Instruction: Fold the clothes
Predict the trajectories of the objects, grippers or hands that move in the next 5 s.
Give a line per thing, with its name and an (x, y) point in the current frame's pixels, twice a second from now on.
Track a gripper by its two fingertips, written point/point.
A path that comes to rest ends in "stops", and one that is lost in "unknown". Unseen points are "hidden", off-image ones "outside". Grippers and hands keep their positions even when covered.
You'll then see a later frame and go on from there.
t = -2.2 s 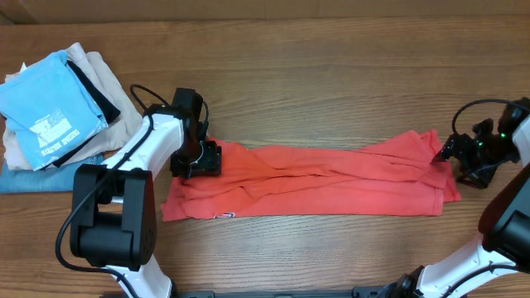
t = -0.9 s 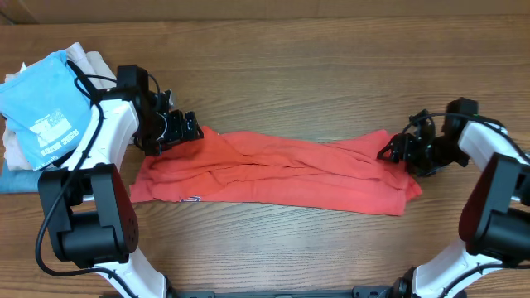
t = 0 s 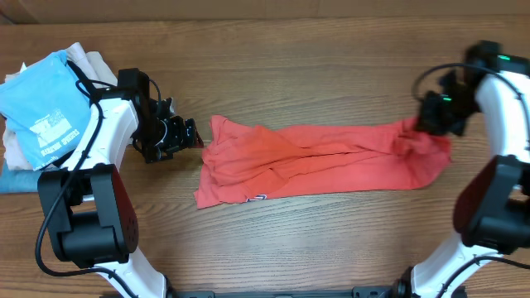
red t-shirt: (320, 161) (290, 162) (283, 162) stops
robot's left gripper: (174, 157)/(202, 145) (174, 158)/(202, 146) (174, 158)/(202, 146) (174, 158)/(202, 146) (174, 158)/(202, 146) (174, 158)/(202, 147) (174, 159)/(202, 147) (180, 165)/(209, 153) (200, 157)/(231, 155) (196, 165)/(228, 162) (216, 166)/(231, 165)
robot's right gripper: (415, 130)/(415, 130) (325, 137)/(325, 137) (289, 149)/(300, 148) (275, 153)/(285, 152) (310, 135)/(325, 134) (302, 167)/(315, 167) (277, 170)/(290, 168) (294, 146)/(309, 144) (305, 142)/(320, 140) stops

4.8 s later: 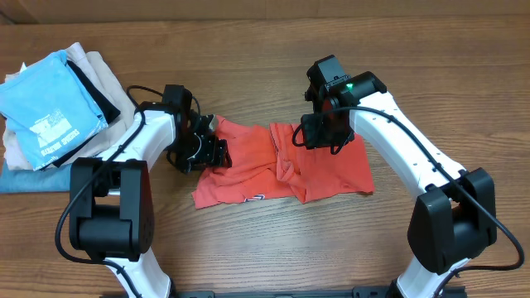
red t-shirt: (282, 161) (276, 161) (235, 160) (223, 158) (215, 157) (215, 157) (226, 156) (245, 154) (254, 153) (259, 152) (246, 152)
robot's left gripper: (205, 168)/(230, 164) (222, 167)/(223, 167) (168, 141)/(168, 141) (176, 133)/(177, 133) (151, 140)/(181, 138) (148, 140)/(179, 138) (148, 141)/(179, 138) (152, 138)/(190, 133) (173, 145)/(208, 142) (203, 152)/(215, 151) (185, 154)/(187, 154)
robot's right gripper: (306, 145)/(322, 143) (313, 143)/(329, 141) (334, 134)/(352, 135) (331, 147)/(349, 148) (299, 160)/(317, 157) (286, 167)/(304, 162) (292, 165)/(293, 165) (337, 151)/(343, 152) (338, 152)/(344, 152) (338, 153)/(345, 154) (336, 155)/(348, 157)

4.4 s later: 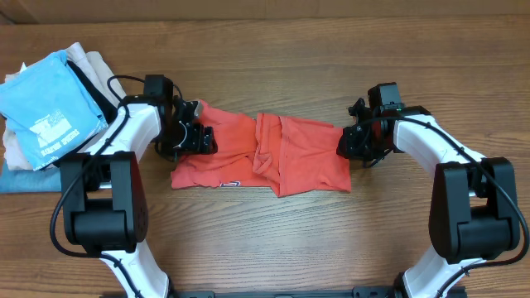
red t-shirt: (262, 152) (249, 152) (235, 152) (256, 156) (273, 160) (286, 164) (287, 164) (287, 164) (287, 161) (287, 157) (287, 156)
robot's left gripper: (194, 151)/(217, 149) (195, 162)/(197, 161) (165, 137)/(166, 136) (240, 135)/(242, 135) (271, 154)/(278, 156) (286, 157)/(290, 158) (290, 153)/(293, 153) (293, 152)/(315, 156) (288, 136)/(311, 140) (240, 95)/(264, 96) (245, 123)/(266, 123)
robot's right gripper: (338, 153)/(344, 154) (338, 155)/(345, 156) (334, 155)/(350, 158) (335, 158)/(351, 161) (335, 159)/(351, 162) (334, 159)/(350, 162) (327, 161)/(341, 162) (326, 160)/(341, 161) (331, 163)/(346, 164) (326, 139)/(342, 139) (289, 182)/(306, 175)

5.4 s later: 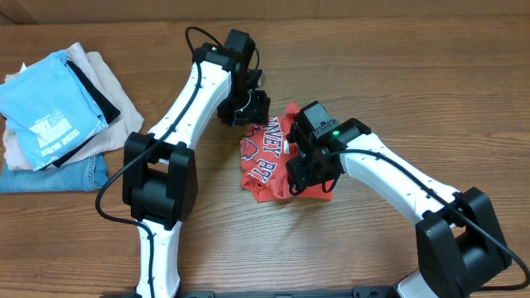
red t-shirt: (287, 156) (287, 156) (287, 156) (287, 156) (287, 156) (292, 157) (297, 159) (297, 159) (295, 159) (294, 161) (294, 165)
robot's left gripper: (245, 123)/(267, 124) (253, 133)/(275, 135) (252, 142)/(274, 144) (252, 141)/(274, 144) (252, 141)/(274, 144) (252, 141)/(274, 144) (252, 142)/(274, 144) (250, 131)/(275, 135) (263, 100)/(286, 107) (262, 120)/(280, 126) (255, 164)/(260, 165)
robot's right gripper: (291, 184)/(307, 178) (321, 175)/(324, 175) (323, 176)/(333, 177) (292, 189)/(307, 184) (292, 193)/(299, 190) (344, 176)/(344, 176) (341, 172)/(353, 173) (310, 164)/(326, 163) (309, 190)/(324, 190) (310, 199)/(329, 200) (344, 166)/(363, 169)

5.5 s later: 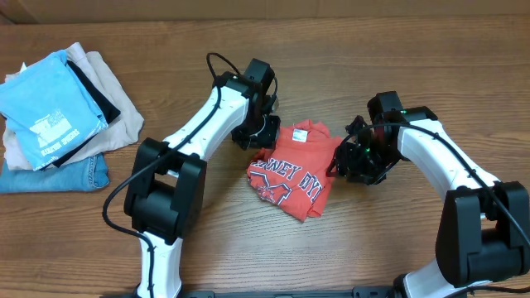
red t-shirt: (295, 169) (299, 170) (307, 172) (313, 174) (313, 174) (313, 174) (313, 174) (313, 171) (313, 166) stops
robot's left gripper: (263, 145)/(274, 146) (274, 134)/(290, 136) (283, 129)/(300, 133) (263, 122)/(286, 124) (260, 154)/(279, 160) (271, 166)/(287, 174) (274, 167)/(289, 175) (284, 179)/(291, 183) (283, 159)/(285, 160) (279, 158)/(283, 159) (278, 159)/(282, 160)
robot's right gripper: (326, 176)/(345, 180) (316, 184)/(322, 185) (345, 187)/(347, 188) (357, 186)/(361, 187) (338, 185)/(350, 187) (333, 188)/(348, 192) (333, 182)/(347, 186) (333, 188)/(336, 189) (348, 192)/(349, 192) (323, 194)/(331, 197) (322, 191)/(329, 194)

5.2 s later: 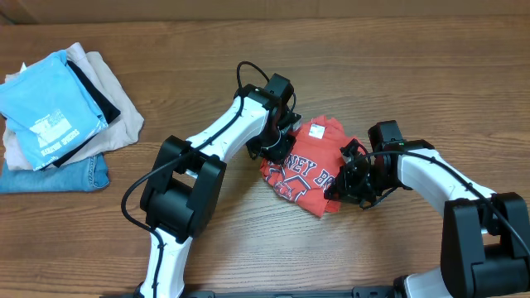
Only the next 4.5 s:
red t-shirt: (310, 166) (311, 166) (310, 166) (309, 166) (307, 166) (309, 164) (315, 156) stops
robot's left gripper: (278, 159)/(281, 160) (280, 159)/(280, 159) (276, 158)/(280, 159) (268, 102)/(294, 112) (290, 125)/(304, 131) (295, 123)/(311, 129) (268, 115)/(288, 117) (272, 152)/(284, 157) (274, 162)/(286, 168) (268, 155)/(270, 157)
robot's right gripper: (326, 197)/(326, 197) (341, 200)/(341, 200) (343, 203)/(343, 204) (344, 158)/(357, 161) (332, 169)/(339, 170) (337, 171)/(346, 173) (340, 166)/(352, 169) stops

